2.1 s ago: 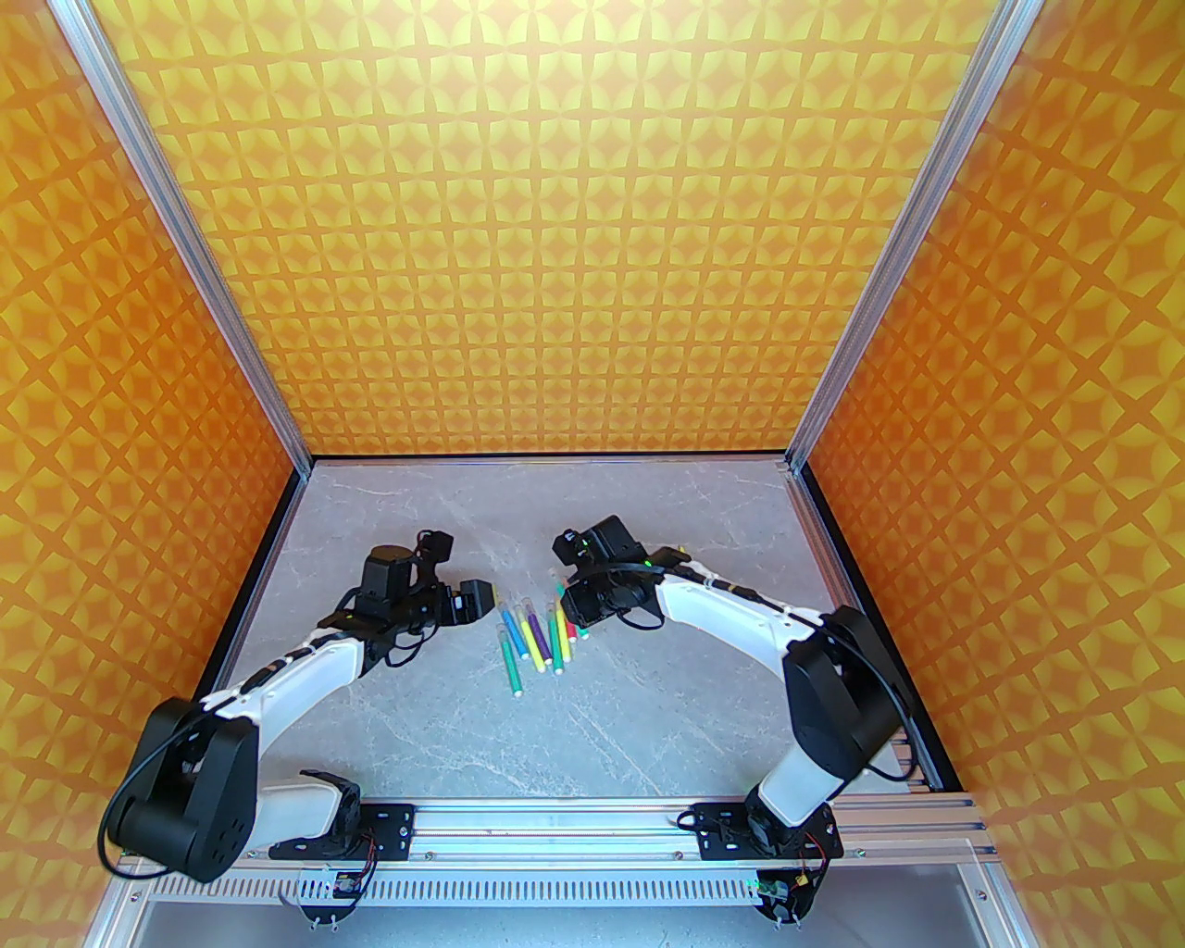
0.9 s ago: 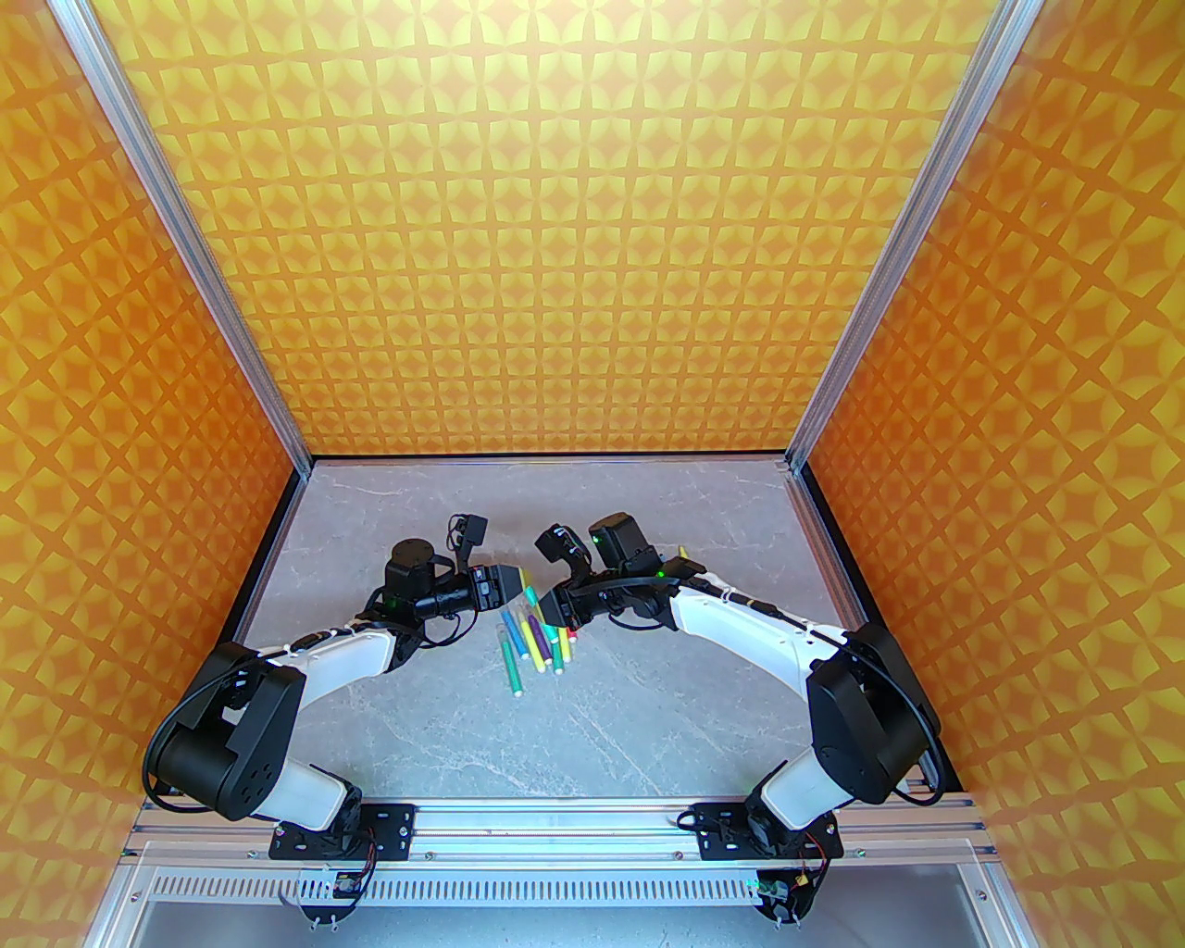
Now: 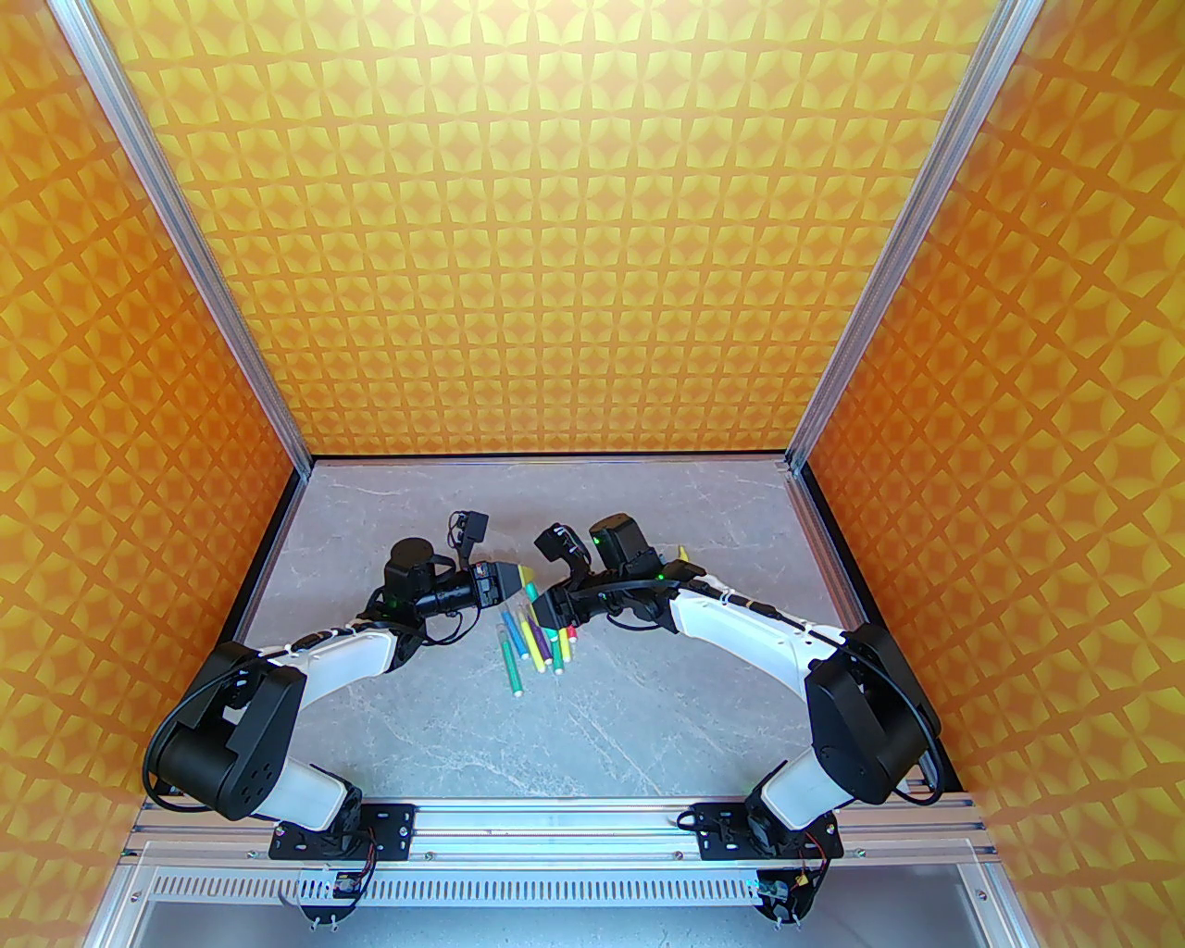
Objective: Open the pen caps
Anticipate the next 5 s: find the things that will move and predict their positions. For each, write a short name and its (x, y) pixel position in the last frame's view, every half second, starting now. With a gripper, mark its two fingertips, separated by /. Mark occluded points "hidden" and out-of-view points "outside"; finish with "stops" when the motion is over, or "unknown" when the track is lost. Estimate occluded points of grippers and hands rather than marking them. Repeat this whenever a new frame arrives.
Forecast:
green pen: (539, 607) (541, 607) (551, 613) (565, 638) (592, 617) (626, 584) (642, 584) stops
clear cap of green pen: (526, 578) (526, 574) (532, 577) (505, 544) (494, 533) hidden hidden hidden hidden hidden hidden
left gripper: (531, 574)/(528, 580) (531, 568)/(530, 574) (538, 575)/(536, 580) (511, 542)/(509, 547) (483, 544)/(481, 549) (453, 571)/(450, 575) (443, 584)/(439, 587) (440, 590)/(431, 592) (443, 585)/(431, 589) (448, 576)/(437, 582) (458, 581)/(452, 593)
right gripper: (537, 615)/(544, 611) (539, 615)/(546, 611) (550, 621)/(557, 617) (565, 647)/(572, 642) (591, 625)/(599, 621) (624, 593)/(631, 590) (639, 590)/(646, 588) (641, 589)/(650, 587) (639, 587)/(651, 585) (635, 583)/(650, 582) (590, 598)/(603, 593)

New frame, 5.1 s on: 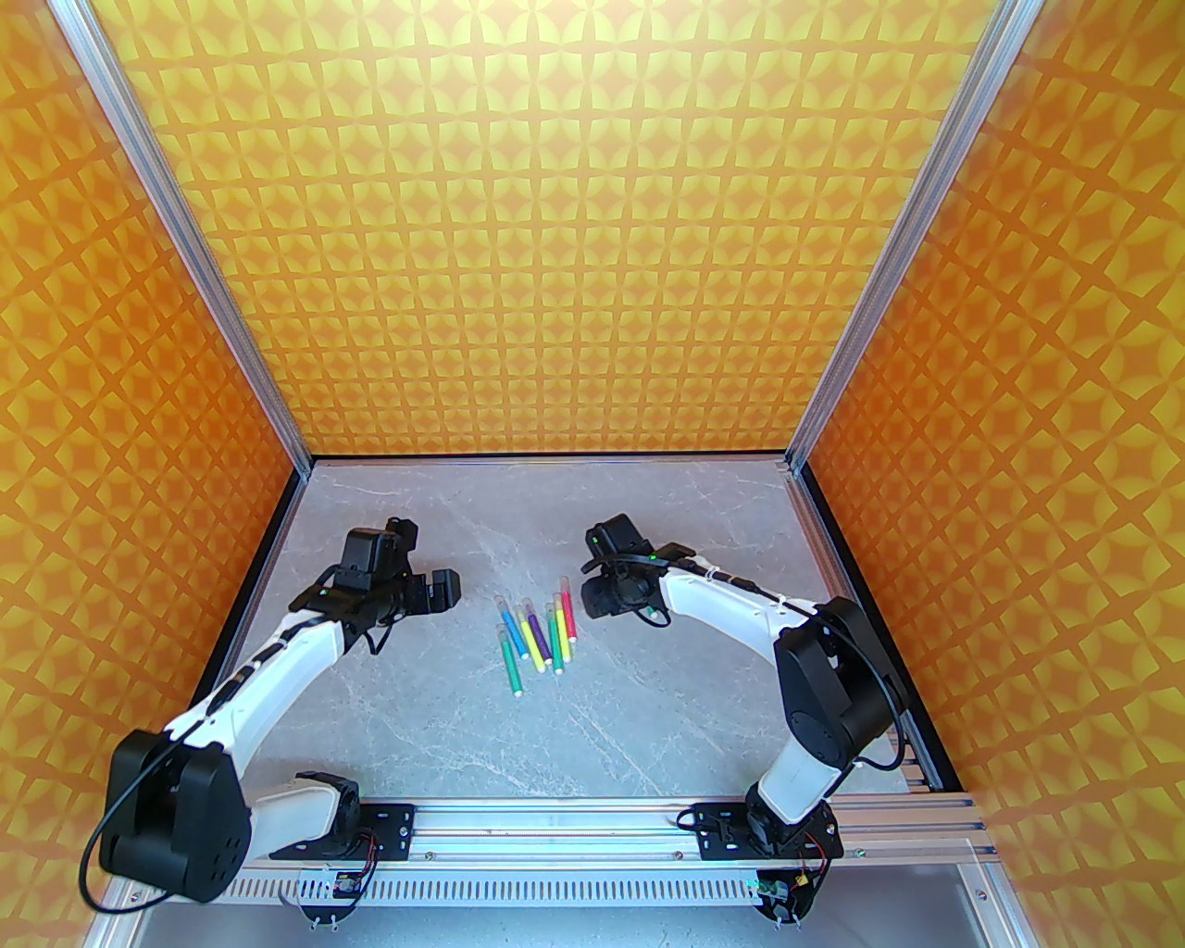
pink pen: (568, 609) (568, 609) (571, 608) (574, 607) (574, 607) (574, 607) (578, 606) (561, 600) (550, 600) stops
clear cap of pink pen: (565, 585) (565, 585) hidden hidden hidden hidden (565, 580) (546, 574) (536, 574) stops
left gripper: (459, 581)/(454, 594) (458, 591)/(452, 604) (456, 592)/(451, 605) (455, 592)/(450, 605) (454, 591)/(448, 604) (454, 591)/(449, 604) (473, 588)/(468, 601) (508, 579)/(502, 593) (527, 574)/(522, 588) (535, 571)/(531, 582) (537, 569)/(533, 577)
right gripper: (583, 600)/(596, 594) (566, 612)/(579, 607) (564, 614)/(578, 608) (565, 613)/(580, 607) (567, 611)/(579, 605) (570, 609)/(578, 605) (574, 608)/(582, 604) (558, 605)/(566, 601) (548, 606)/(555, 602) stops

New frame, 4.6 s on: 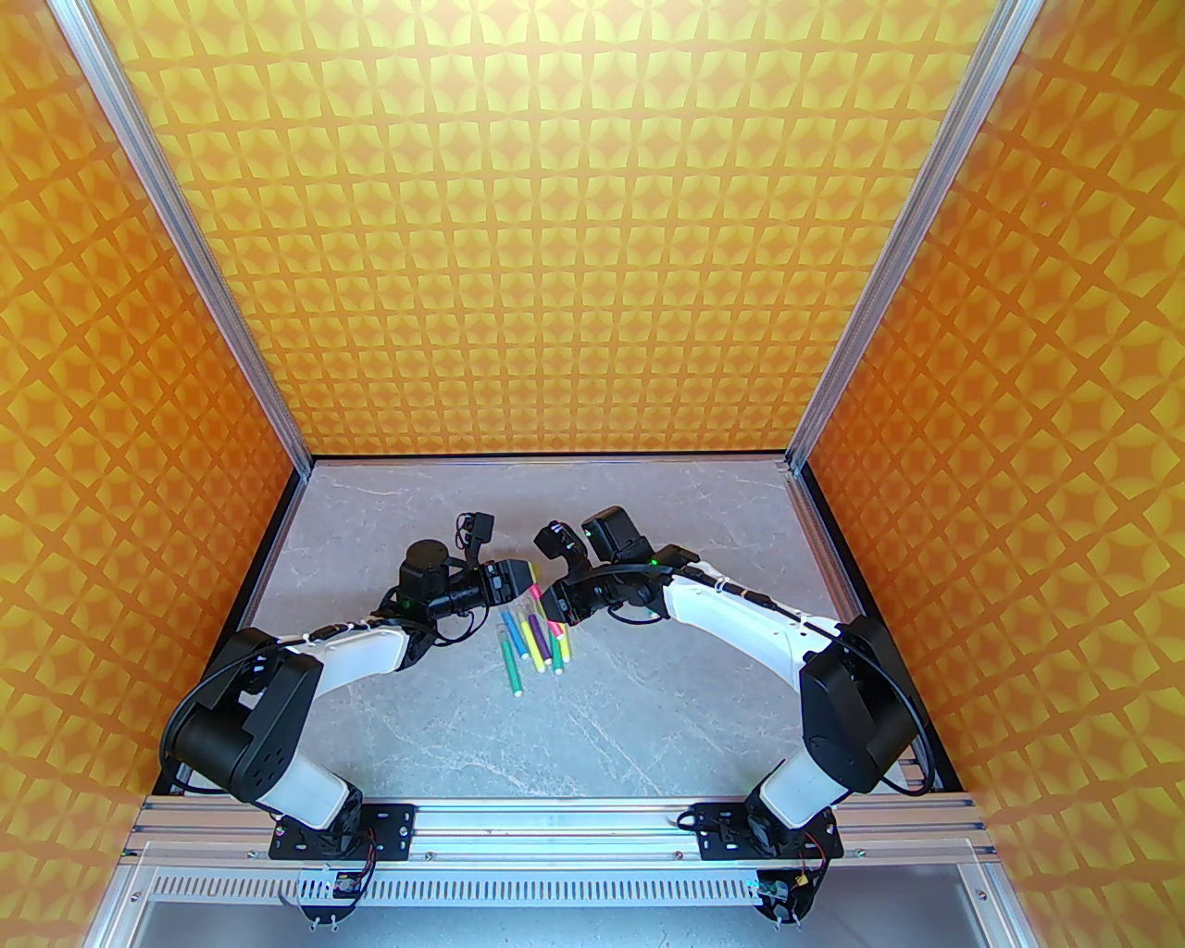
pink pen: (544, 602) (546, 604) (548, 608) (562, 622) (582, 623) (601, 608) (619, 597) (627, 592) (633, 592) stops
left gripper: (535, 570)/(531, 580) (538, 569)/(534, 576) (539, 567)/(535, 573) (534, 552)/(532, 558) (510, 557)/(508, 562) (475, 582)/(472, 586) (449, 599)/(445, 602) (447, 602)/(438, 604) (448, 597)/(437, 600) (454, 589)/(446, 597) (464, 583)/(459, 596)
right gripper: (542, 607)/(550, 604) (542, 611)/(550, 608) (545, 616)/(552, 612) (562, 635)/(569, 630) (583, 635)/(590, 630) (600, 617)/(608, 612) (618, 603)/(625, 599) (625, 598)/(633, 594) (625, 597)/(637, 592) (602, 605)/(616, 600) (568, 618)/(581, 612)

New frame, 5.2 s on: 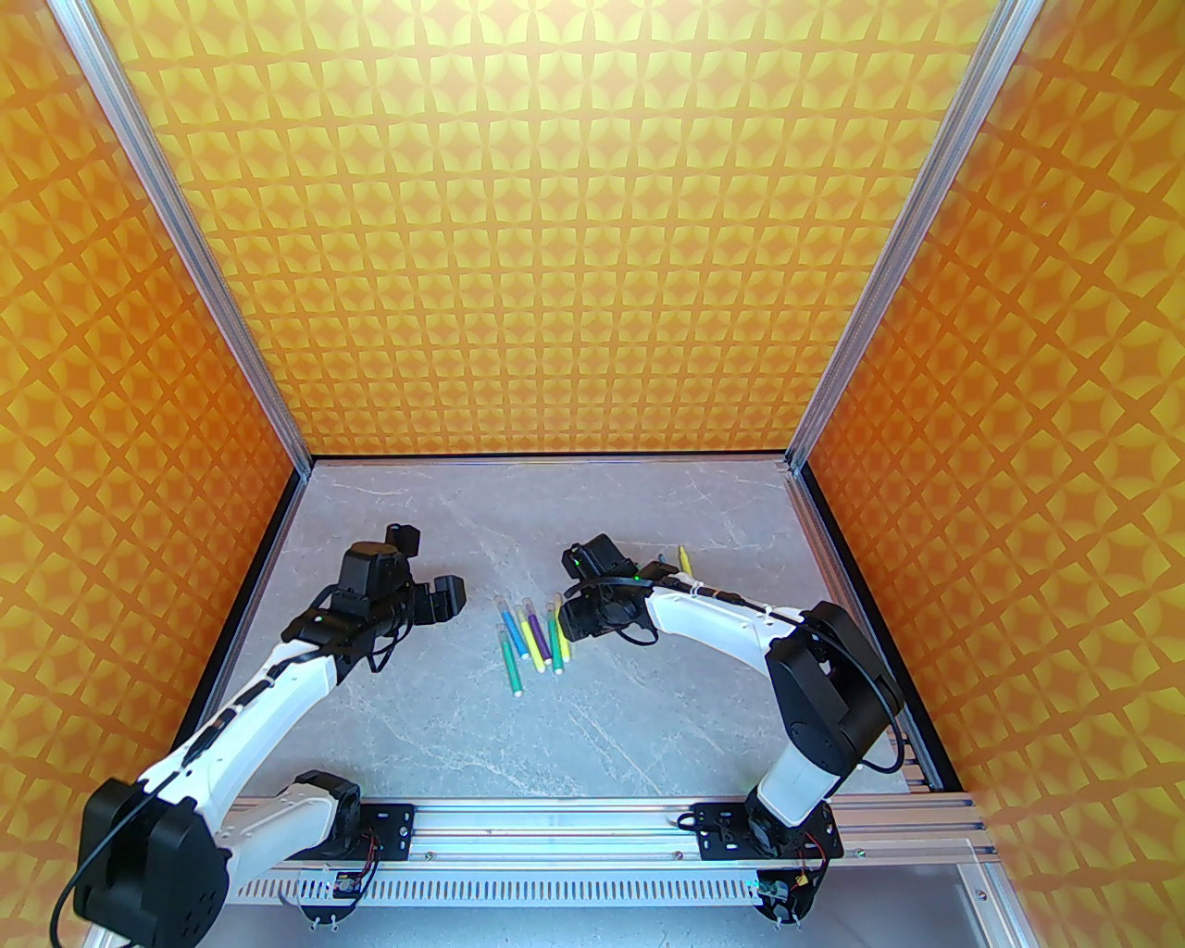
yellow pen: (563, 628) (563, 628) (567, 626) (567, 625) (567, 624) (577, 614) (564, 599) (550, 604) (542, 610) stops
clear cap of yellow pen: (557, 602) hidden hidden hidden hidden (561, 588) (551, 571) (536, 574) (527, 582) (526, 583) hidden
left gripper: (467, 587)/(461, 600) (465, 589)/(459, 602) (465, 589)/(459, 602) (463, 590)/(457, 603) (461, 591)/(456, 604) (468, 594)/(462, 607) (494, 585)/(489, 598) (521, 585)/(515, 598) (538, 581)/(532, 593) (541, 577)/(536, 586) (541, 576)/(537, 581)
right gripper: (561, 624)/(574, 618) (556, 631)/(570, 626) (559, 630)/(574, 624) (561, 626)/(572, 622) (563, 624)/(570, 620) (572, 615)/(580, 612) (562, 605)/(570, 601) (549, 609)/(557, 605) (540, 613)/(547, 610) stops

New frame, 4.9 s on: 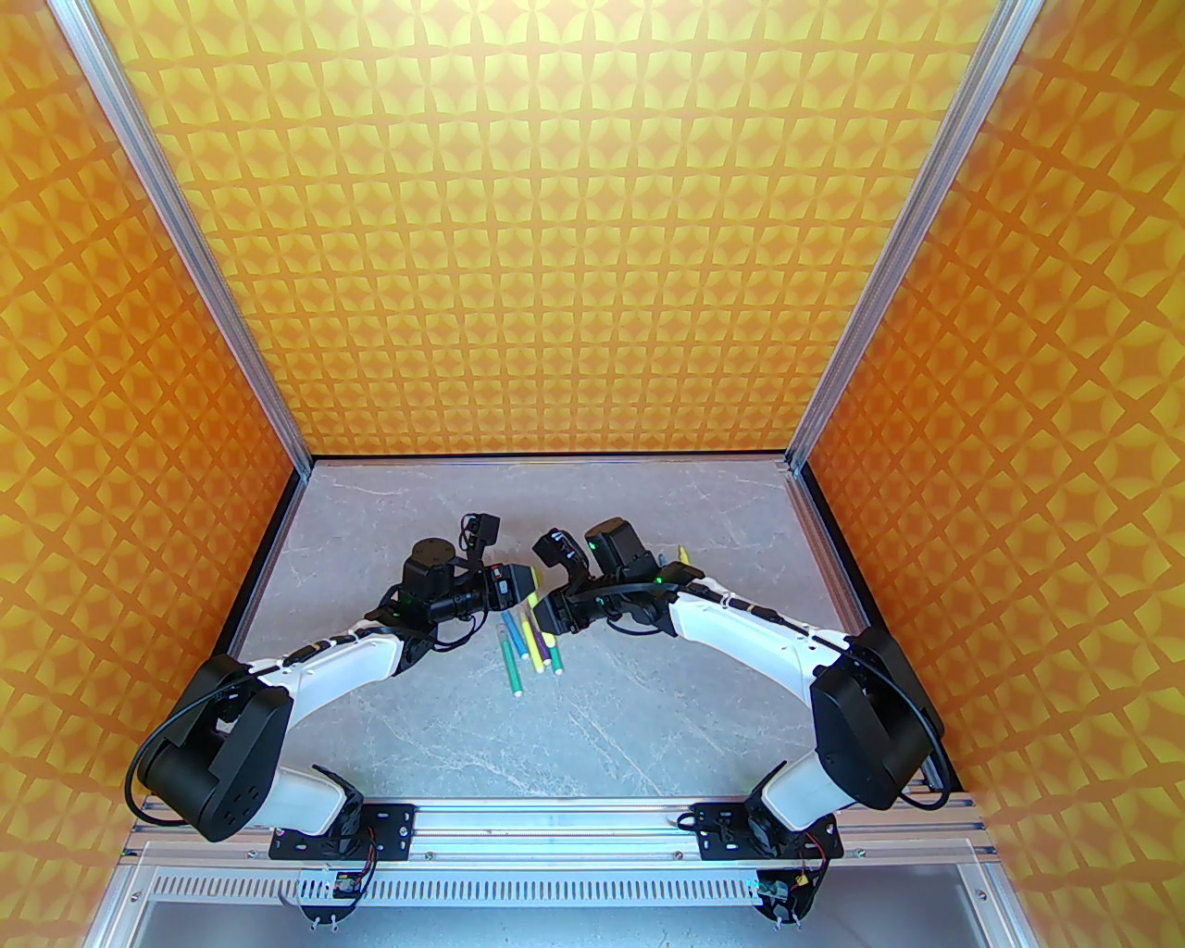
yellow pen: (537, 609) (540, 614) (545, 621) (552, 636) (569, 629) (599, 600) (612, 605) (619, 595) (623, 594) stops
left gripper: (541, 576)/(537, 581) (541, 576)/(537, 581) (541, 576)/(537, 582) (519, 553)/(516, 558) (497, 546)/(495, 552) (477, 569)/(475, 574) (467, 602)/(463, 605) (459, 602)/(455, 604) stops
right gripper: (535, 617)/(542, 613) (537, 620)/(545, 616) (543, 627)/(551, 623) (552, 645)/(559, 640) (570, 639)/(577, 634) (597, 608)/(605, 605) (611, 611)/(618, 607) (617, 600)/(624, 597) (618, 600)/(629, 594) (617, 598)/(631, 593) (605, 592)/(620, 587)

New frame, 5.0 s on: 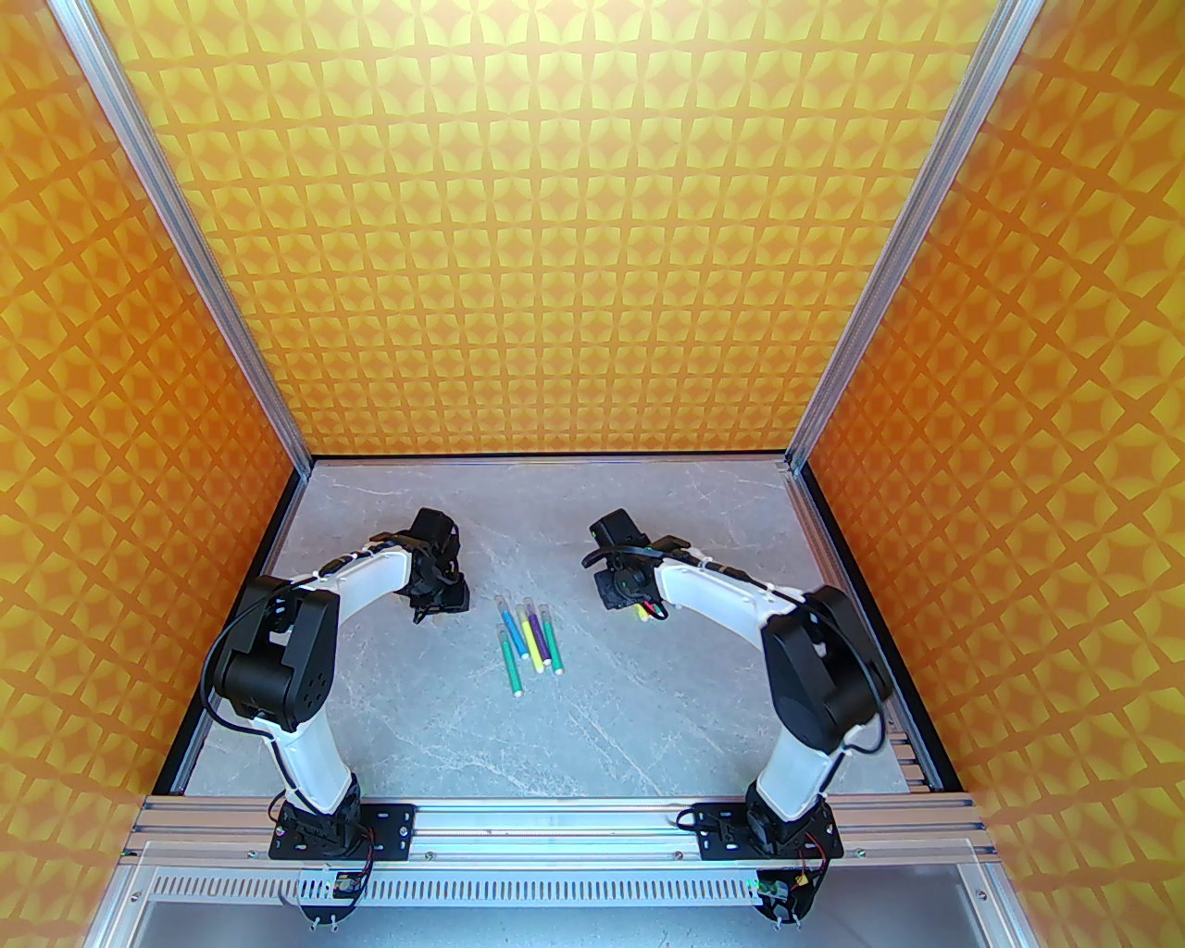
green pen: (554, 639) (554, 639) (554, 639) (555, 640) (560, 638) (564, 639) (564, 640) (562, 639) (561, 629) (547, 623) (534, 622)
left gripper: (461, 594)/(448, 598) (472, 581)/(463, 591) (469, 591)/(463, 603) (467, 593)/(462, 606) (464, 592)/(459, 605) (462, 594)/(456, 607) (462, 594)/(457, 607) (465, 595)/(460, 608) (478, 591)/(473, 604) (500, 585)/(494, 598) (515, 582)/(510, 594)
right gripper: (605, 592)/(620, 587) (557, 622)/(570, 617) (548, 634)/(562, 628) (547, 639)/(561, 633) (551, 635)/(566, 630) (555, 635)/(568, 630) (557, 637)/(566, 633) (556, 638)/(564, 633) (557, 630)/(564, 625) (546, 629)/(553, 623) (534, 631)/(541, 625)

